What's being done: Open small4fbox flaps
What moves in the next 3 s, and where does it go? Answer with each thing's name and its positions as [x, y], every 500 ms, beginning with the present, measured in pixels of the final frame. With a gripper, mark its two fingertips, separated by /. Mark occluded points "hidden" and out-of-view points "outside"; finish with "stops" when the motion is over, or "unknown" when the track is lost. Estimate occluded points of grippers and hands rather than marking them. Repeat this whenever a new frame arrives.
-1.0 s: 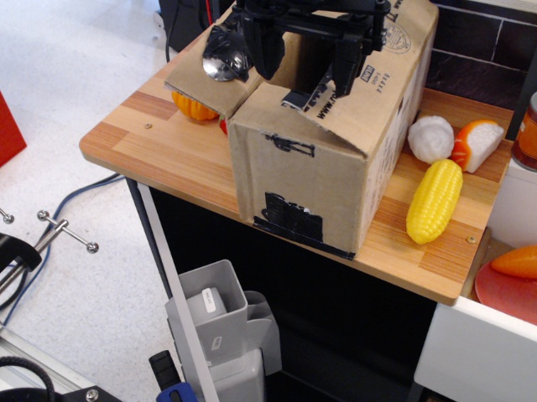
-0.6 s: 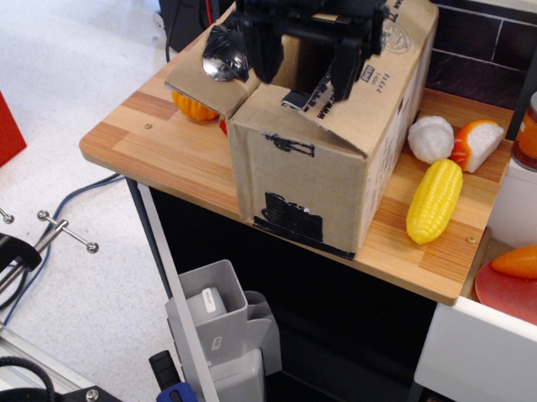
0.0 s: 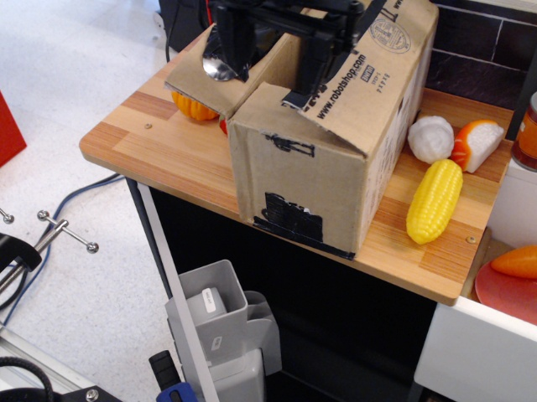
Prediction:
cardboard box: [321, 122] [321, 122] [321, 122] [335, 125] [352, 128] stops
yellow toy corn: [435, 201] [435, 201] [435, 201] [437, 202] [447, 204] stops
white toy garlic: [430, 139] [430, 139] [430, 139] [439, 140] [447, 140] stops
black gripper: [237, 76]/[308, 98] [215, 96]/[281, 115] [228, 107]/[294, 121] [264, 98]/[335, 116] [313, 79]/[388, 100] [345, 72]/[424, 93] [378, 65]/[459, 85]

